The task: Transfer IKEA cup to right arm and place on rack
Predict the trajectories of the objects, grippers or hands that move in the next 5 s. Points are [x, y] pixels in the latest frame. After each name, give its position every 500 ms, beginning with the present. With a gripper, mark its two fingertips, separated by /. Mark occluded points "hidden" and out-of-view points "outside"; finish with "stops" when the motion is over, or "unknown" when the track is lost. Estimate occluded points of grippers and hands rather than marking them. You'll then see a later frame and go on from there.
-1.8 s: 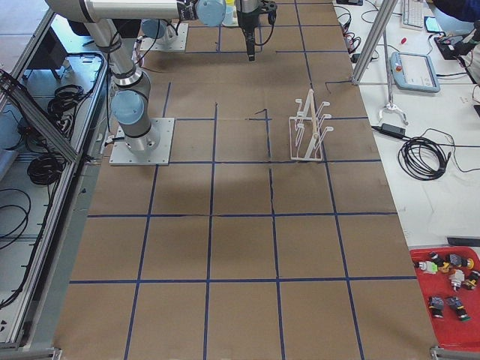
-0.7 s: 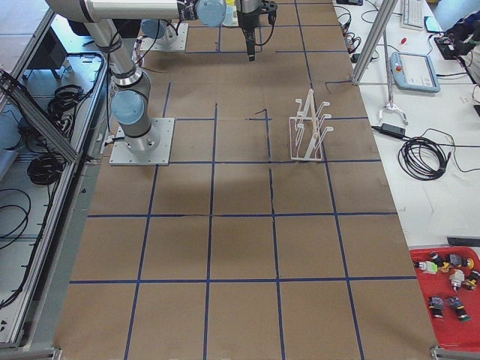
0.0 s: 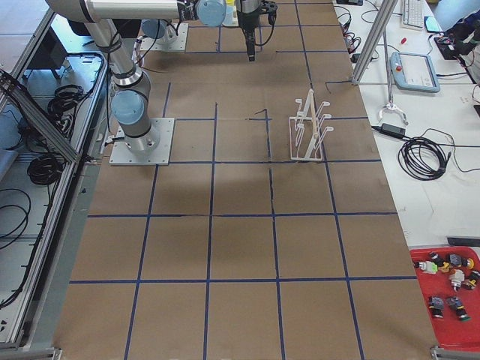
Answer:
robot's left gripper: outside outside outside outside outside/[255, 7] [255, 6]/[256, 15] [256, 10]/[256, 18] [256, 13]/[256, 18] [256, 12]/[256, 12] outside outside
robot's right gripper: [252, 45]/[252, 60] [252, 45]/[252, 60] [252, 46]/[252, 60] [252, 46]/[252, 60] [252, 46]/[252, 60] [252, 46]/[252, 60] [252, 46]/[252, 61] [252, 46]/[252, 61] [251, 46]/[252, 61] [253, 44]/[254, 59] [266, 35]/[266, 53]

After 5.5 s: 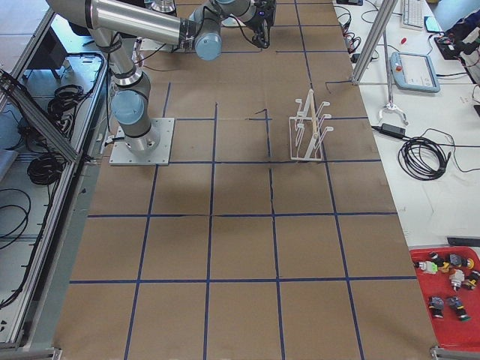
white cup: hidden hidden hidden hidden [295, 11] [289, 17] [284, 22] stops
robot's left gripper: outside outside outside outside [290, 10]/[290, 10] [283, 17]/[283, 17] [277, 21]/[276, 22] stops
robot's right gripper: [271, 22]/[268, 44] [274, 8]/[267, 31] [275, 8]/[267, 30] [272, 9]/[264, 30] [271, 8]/[264, 29] [274, 19]/[265, 39] [277, 24]/[266, 42] [282, 26]/[271, 43] [286, 23]/[275, 40] [289, 22]/[278, 38] [292, 21]/[281, 37]

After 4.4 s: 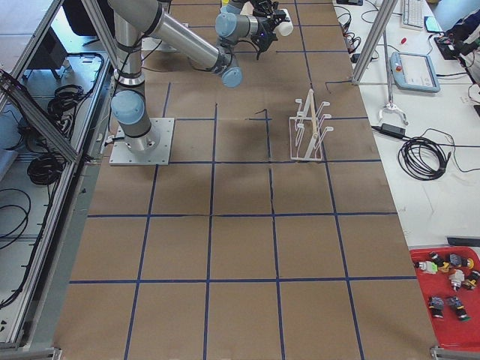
white cup: [284, 22] [284, 22] [284, 22] [285, 22] [285, 22] [284, 22] [290, 25] [297, 29] [305, 34] [315, 50] [324, 65]
robot's left gripper: [277, 21]/[276, 22] [277, 21]/[276, 22] [277, 21]/[276, 22] [277, 21]/[277, 22] [277, 21]/[277, 21] [278, 21]/[276, 21] [282, 18]/[271, 22] [285, 12]/[270, 17] [291, 2]/[277, 7] outside/[299, 5] [300, 10]/[300, 18]
robot's right gripper: [289, 22]/[278, 38] [292, 21]/[281, 37] [295, 21]/[283, 37] [295, 20]/[284, 36] [294, 21]/[285, 34] [294, 22]/[286, 32] [294, 21]/[286, 32] [297, 22]/[290, 33] [315, 30]/[308, 43] [326, 44]/[322, 60] [333, 63]/[334, 78]

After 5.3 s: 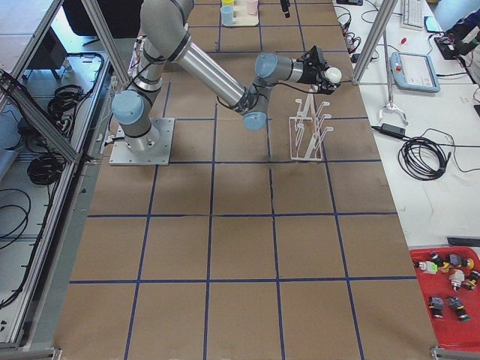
white cup: [330, 76] [333, 83] [335, 90] [331, 99] [326, 109] stops
robot's left gripper: [290, 8]/[290, 17] outside outside outside outside outside outside [229, 1]/[229, 8] [231, 6]/[231, 14] [230, 12]/[230, 20] [230, 11]/[230, 19]
robot's right gripper: [337, 72]/[341, 85] [340, 81]/[345, 92] [341, 86]/[346, 97] [336, 90]/[340, 101] [334, 87]/[340, 103] [335, 69]/[342, 85] [324, 37]/[333, 53] [306, 22]/[311, 43] [295, 8]/[294, 33] [287, 8]/[281, 31] [285, 1]/[280, 24]

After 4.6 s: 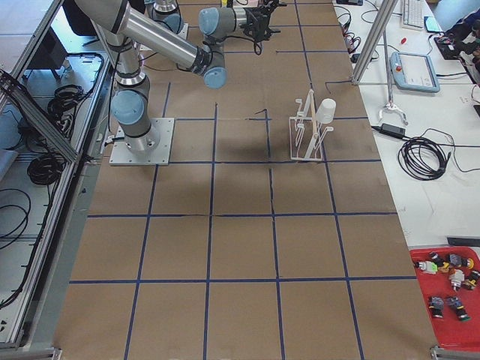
light blue cup: hidden hidden hidden hidden hidden hidden hidden hidden [318, 0] [310, 8] [304, 14]
robot's left gripper: [230, 12]/[230, 20] [231, 11]/[230, 18] [231, 13]/[231, 13] [238, 0]/[238, 1] outside outside outside outside outside [302, 8]/[301, 9] [294, 17]/[293, 17]
robot's right gripper: [286, 7]/[280, 30] outside/[280, 22] outside/[280, 19] outside/[280, 19] outside/[280, 19] outside/[280, 20] outside/[281, 20] outside/[281, 21] outside/[281, 21] outside/[281, 21] [286, 2]/[281, 25]

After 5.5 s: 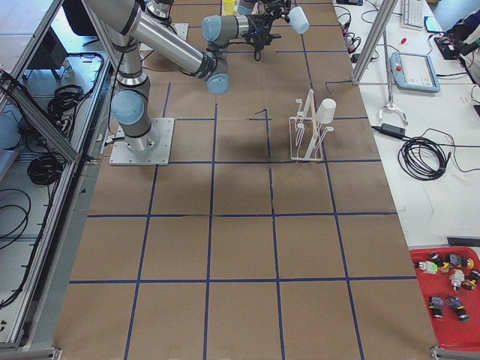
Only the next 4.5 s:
robot's right gripper: [288, 14]/[281, 35] [288, 26]/[277, 45] [287, 26]/[276, 44] [294, 21]/[283, 39] [302, 22]/[290, 39] [308, 22]/[296, 38] [310, 21]/[297, 37] [309, 20]/[297, 36] stops

